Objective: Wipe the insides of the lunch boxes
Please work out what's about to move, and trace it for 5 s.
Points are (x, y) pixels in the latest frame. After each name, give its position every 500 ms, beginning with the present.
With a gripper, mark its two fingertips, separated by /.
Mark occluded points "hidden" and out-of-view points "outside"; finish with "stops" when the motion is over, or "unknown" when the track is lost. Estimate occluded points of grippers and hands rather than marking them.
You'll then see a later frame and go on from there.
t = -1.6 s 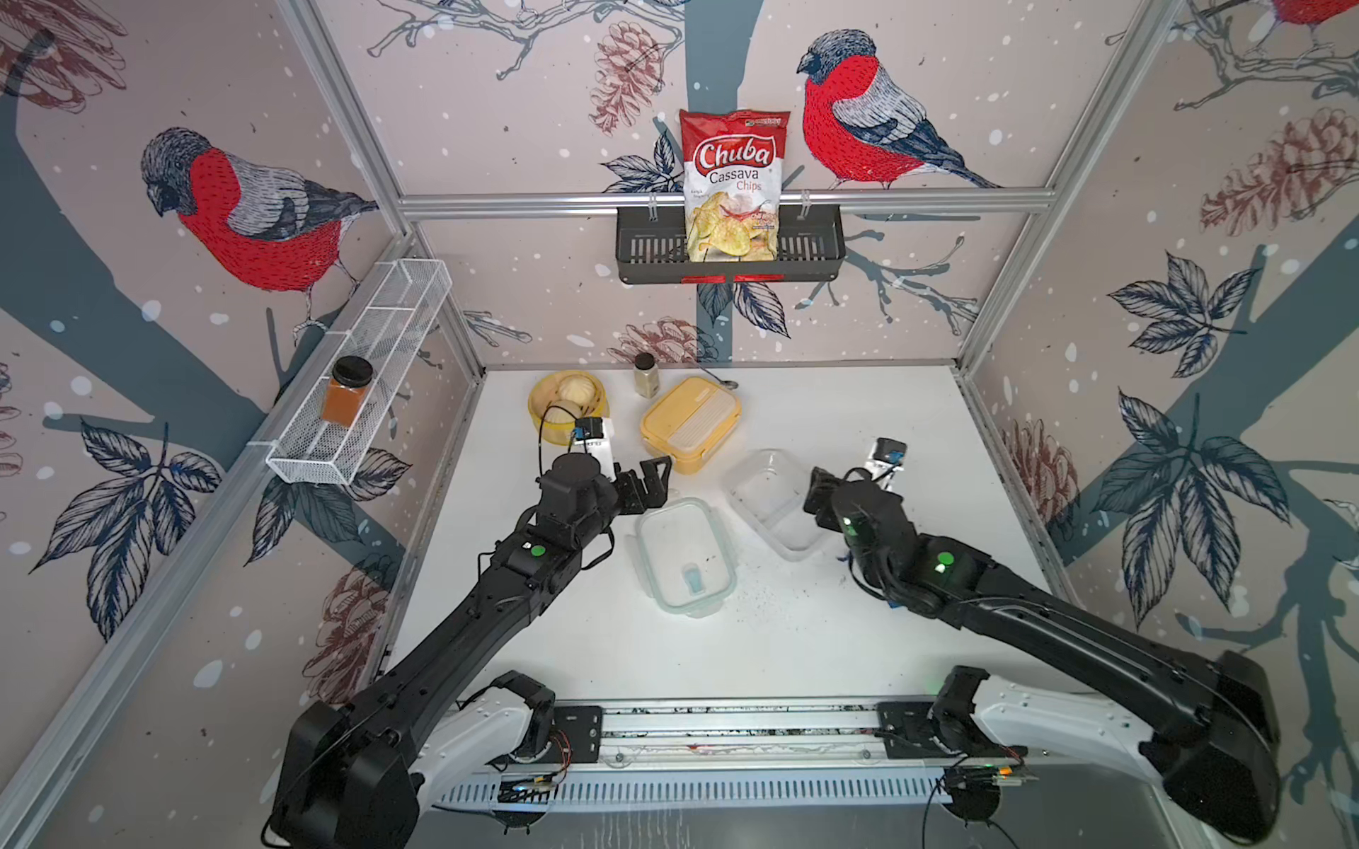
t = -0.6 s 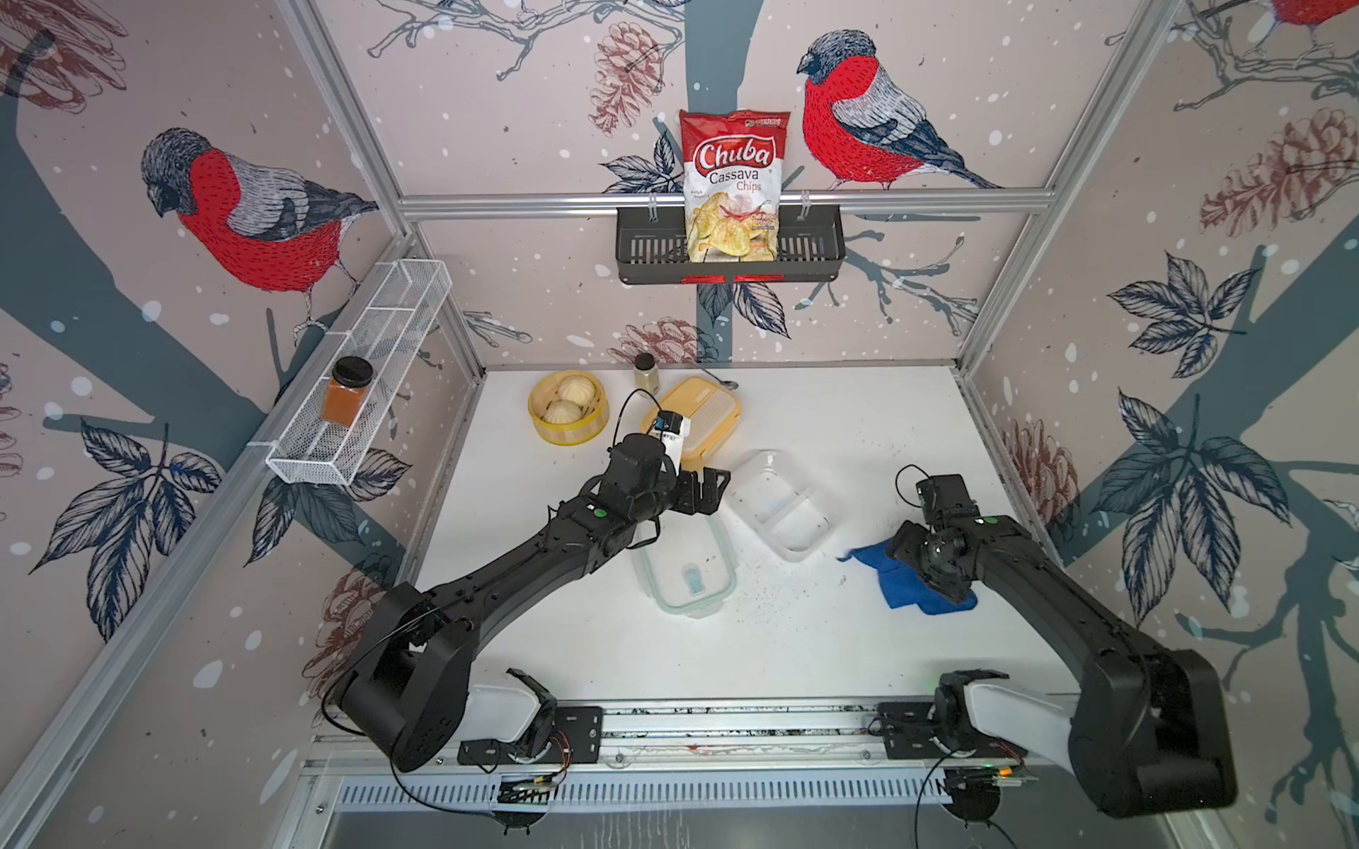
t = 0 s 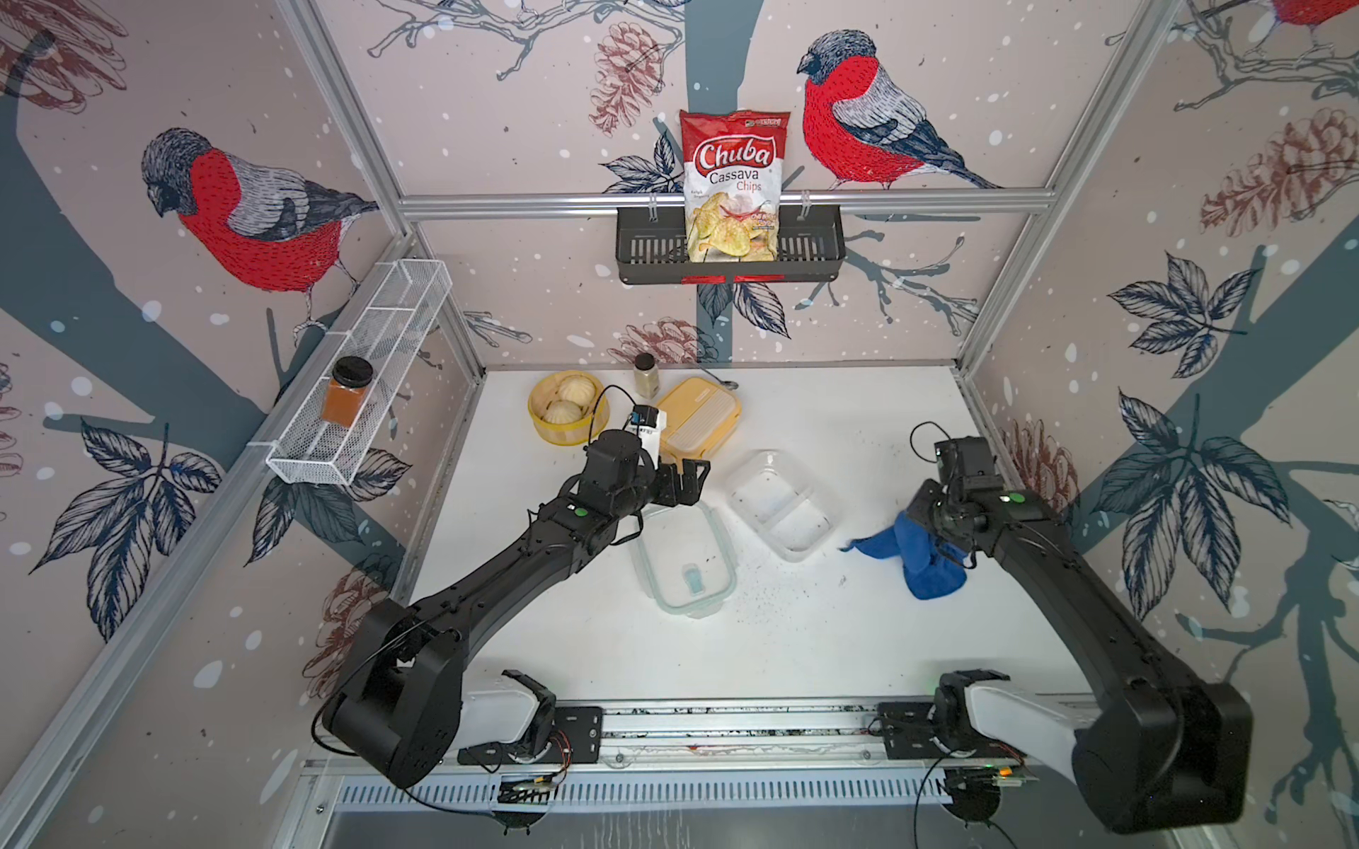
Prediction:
blue cloth: (917, 554) (909, 561) (896, 571) (884, 582) (894, 590) (900, 590) (900, 594) (897, 551) (865, 497) (827, 500) (811, 516)
robot's left gripper: (662, 459)/(707, 465) (659, 457)/(705, 462) (660, 459)/(705, 465) (660, 458)/(705, 463) (657, 456)/(702, 461) (657, 457)/(702, 461) (656, 459)/(700, 462) (669, 475)/(710, 470) (681, 472)/(723, 469) (701, 479)/(738, 472) (720, 483)/(750, 476)
robot's right gripper: (928, 512)/(931, 514) (954, 447)/(956, 448) (899, 563)/(901, 565) (875, 569)/(910, 592) (868, 581)/(909, 599) (908, 544)/(946, 569) (880, 561)/(914, 579) (894, 571)/(898, 573) (886, 439)/(889, 440) (829, 472)/(832, 473) (803, 509)/(806, 509)

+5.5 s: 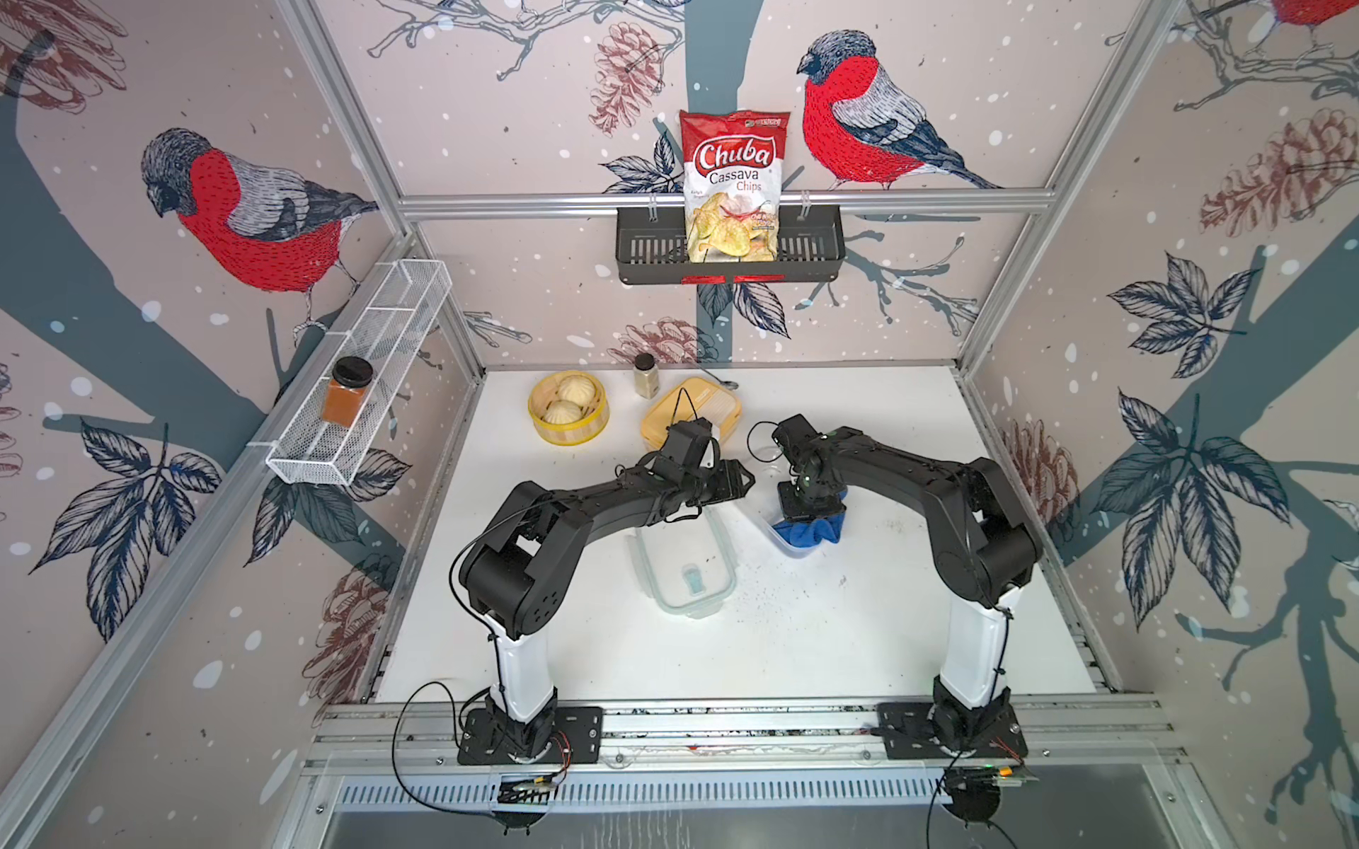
blue cloth: (809, 520) (809, 522) (789, 525) (770, 527) (767, 529) (795, 538) (818, 546) (818, 546) (818, 547) (819, 541) (817, 534)
robot's left gripper: (728, 486)/(753, 480) (730, 488)/(751, 483) (730, 493)/(742, 490) (730, 491)/(733, 490) (734, 489)/(737, 489) (724, 457)/(745, 454) (733, 465)/(753, 464) (747, 473)/(763, 474) (754, 480)/(762, 481) (748, 489)/(750, 490) (729, 503)/(732, 503)
robot's right gripper: (800, 518)/(802, 518) (796, 522)/(799, 522) (745, 528)/(747, 528) (732, 533)/(734, 533) (754, 528)/(756, 528) (789, 533)/(792, 533) (797, 549)/(799, 548) (790, 555)/(792, 554) (791, 554)/(793, 553) (805, 543)/(807, 542) (798, 528)/(800, 528)

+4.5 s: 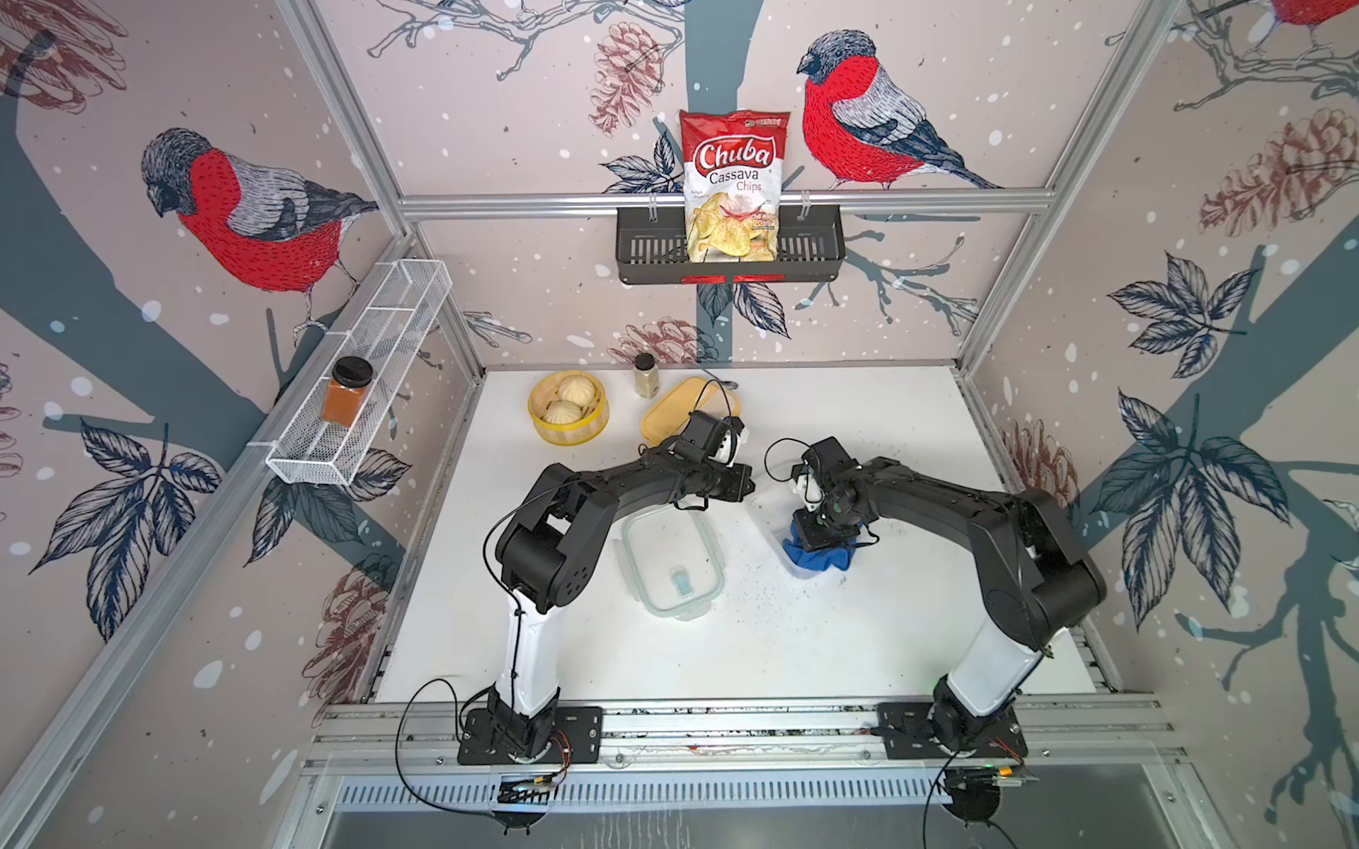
blue cloth: (820, 541) (817, 534) (816, 527) (820, 523) (820, 524) (817, 520) (815, 511) (812, 500) (812, 488) (821, 474) (838, 442)
clear lunch box: (801, 526) (791, 522) (784, 518) (784, 519) (784, 521) (781, 518) (779, 510) stops
robot's left gripper: (750, 489)/(751, 489) (730, 502)/(732, 502) (730, 505)/(732, 506) (730, 519)/(733, 519) (729, 494)/(741, 496) (736, 495)/(740, 496) (734, 495)/(737, 496) stops
robot's right gripper: (805, 543)/(807, 543) (799, 528)/(801, 528) (814, 520)/(816, 519) (811, 519)/(813, 519) (809, 518)/(811, 518) (804, 512)/(806, 512) (804, 500)/(806, 499) (805, 491)/(807, 490) (818, 474)/(820, 473) (827, 451)/(830, 450) (840, 405)/(843, 405)

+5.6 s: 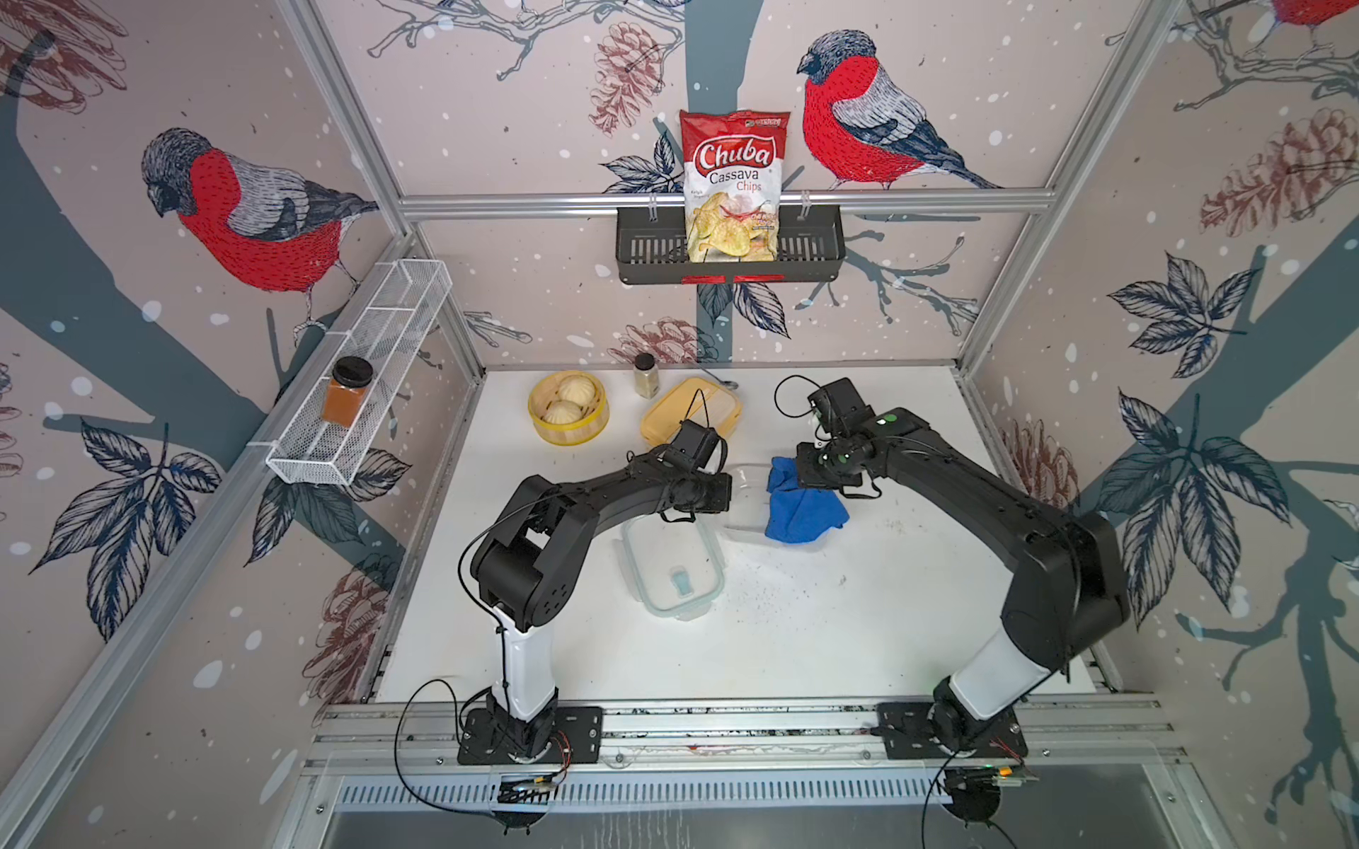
blue cloth: (803, 503) (799, 513) (796, 522) (789, 531) (781, 538) (779, 539) (781, 536) (787, 533) (793, 531) (796, 529) (801, 498)
robot's right gripper: (803, 477)/(805, 477) (801, 513)/(804, 513) (783, 514)/(786, 514) (775, 521)/(777, 521) (768, 544)/(770, 543) (771, 548)/(773, 547) (776, 545)/(778, 545) (787, 545)/(790, 545) (802, 545)/(805, 545) (809, 540)/(812, 540) (813, 480)/(815, 480)

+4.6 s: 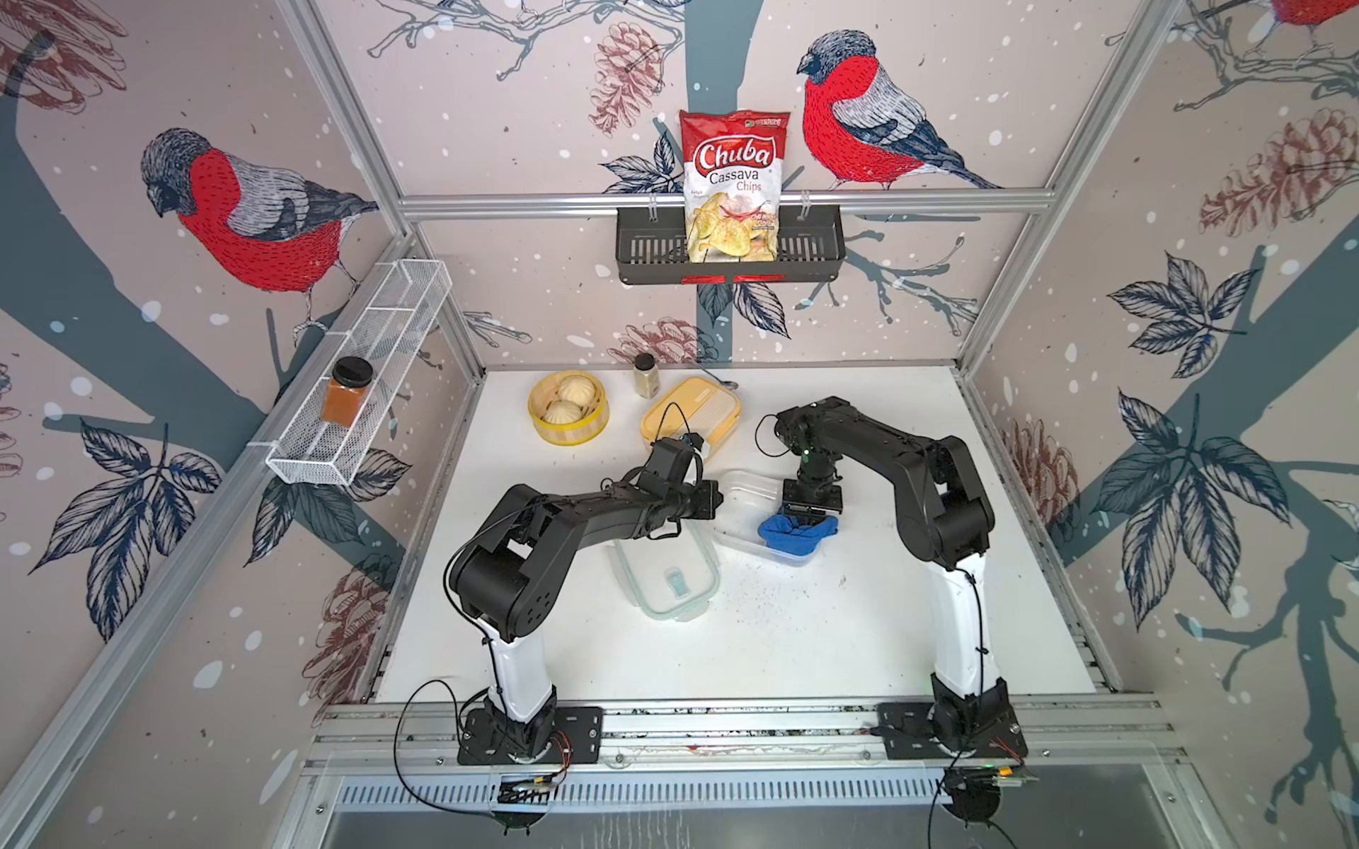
blue cloth: (796, 529) (803, 490) (809, 490) (813, 486) (806, 481) (804, 480) (802, 485) (800, 500) (798, 502) (797, 479) (792, 447)
clear lunch box: (767, 518) (771, 484) stops
robot's left gripper: (714, 497)/(717, 497) (716, 484)/(718, 484) (724, 481)/(726, 481) (729, 479)/(732, 479) (730, 479)/(732, 479) (729, 476)/(731, 476) (728, 474)/(730, 474) (728, 472)/(730, 472) (727, 472)/(729, 472) (725, 476)/(727, 476) (734, 490)/(736, 490)
robot's right gripper: (808, 538)/(811, 538) (813, 476)/(815, 476) (819, 484)/(821, 485) (820, 476)/(822, 477) (794, 467)/(796, 467) (792, 473)/(794, 473) (791, 478)/(793, 477) (789, 498)/(792, 498) (787, 504)/(789, 504) (806, 470)/(809, 470) (802, 399)/(805, 400)

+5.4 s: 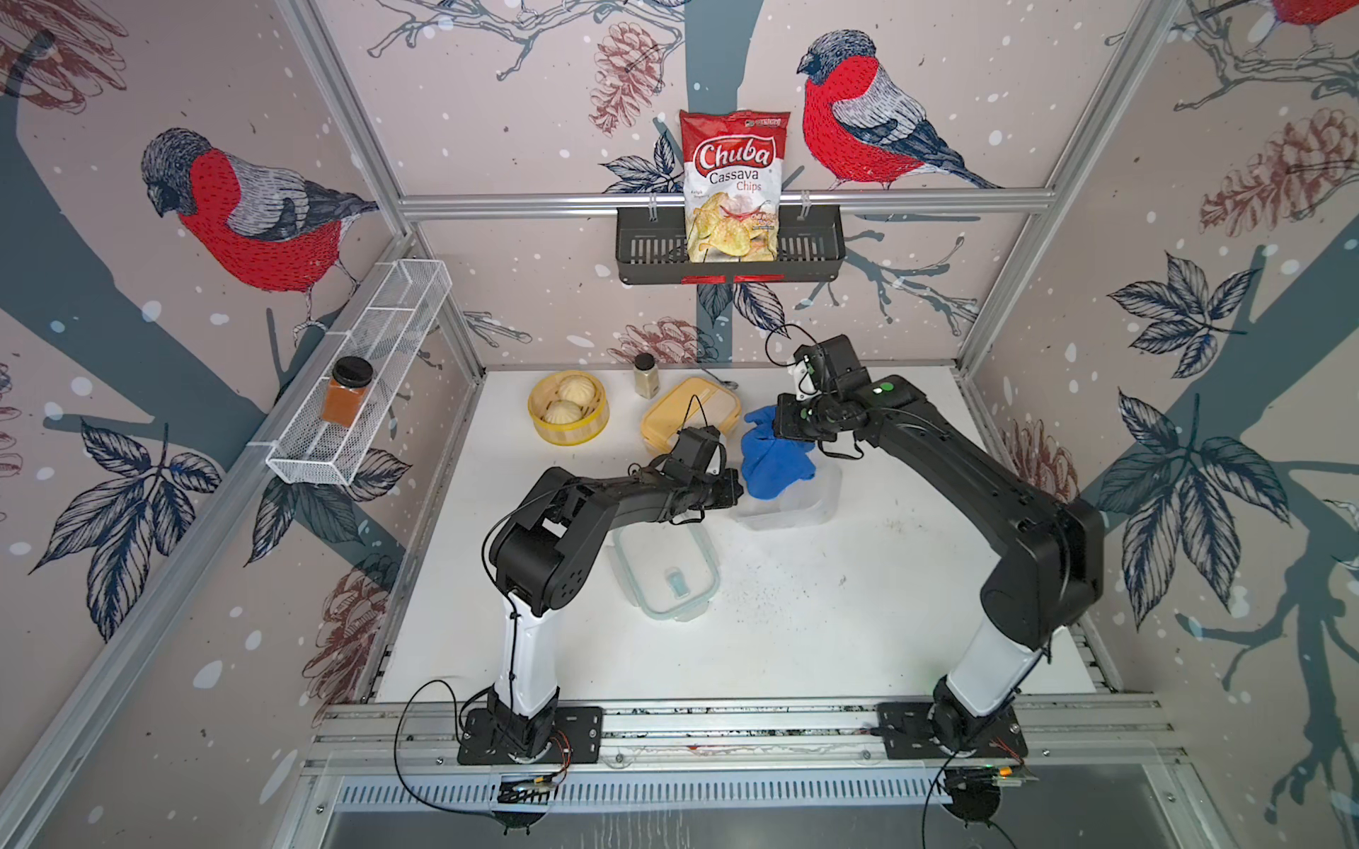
blue cloth: (775, 456) (770, 480) (764, 497) (761, 501) (760, 501) (769, 494) (786, 486) (794, 485) (793, 484) (786, 487) (777, 490)
clear lunch box: (788, 490) (790, 497) (784, 513) (781, 518) (781, 518) (790, 513) (808, 505) (815, 503) (811, 503) (806, 503) (798, 505)
robot's left gripper: (739, 492)/(741, 492) (735, 493)/(737, 493) (732, 493)/(734, 492) (733, 494)/(734, 494) (711, 488)/(730, 486) (715, 514)/(729, 512) (746, 529)/(761, 526) (778, 522)/(792, 521) (757, 515)/(771, 513) (744, 488)/(756, 486) (750, 492)/(752, 492)
robot's right gripper: (776, 423)/(778, 423) (771, 469)/(774, 469) (772, 505)/(774, 505) (767, 507)/(769, 508) (768, 512)/(770, 512) (776, 500)/(778, 500) (790, 488)/(793, 489) (799, 488)/(801, 489) (787, 479)/(790, 481) (781, 486)/(783, 487) (762, 501)/(764, 502)

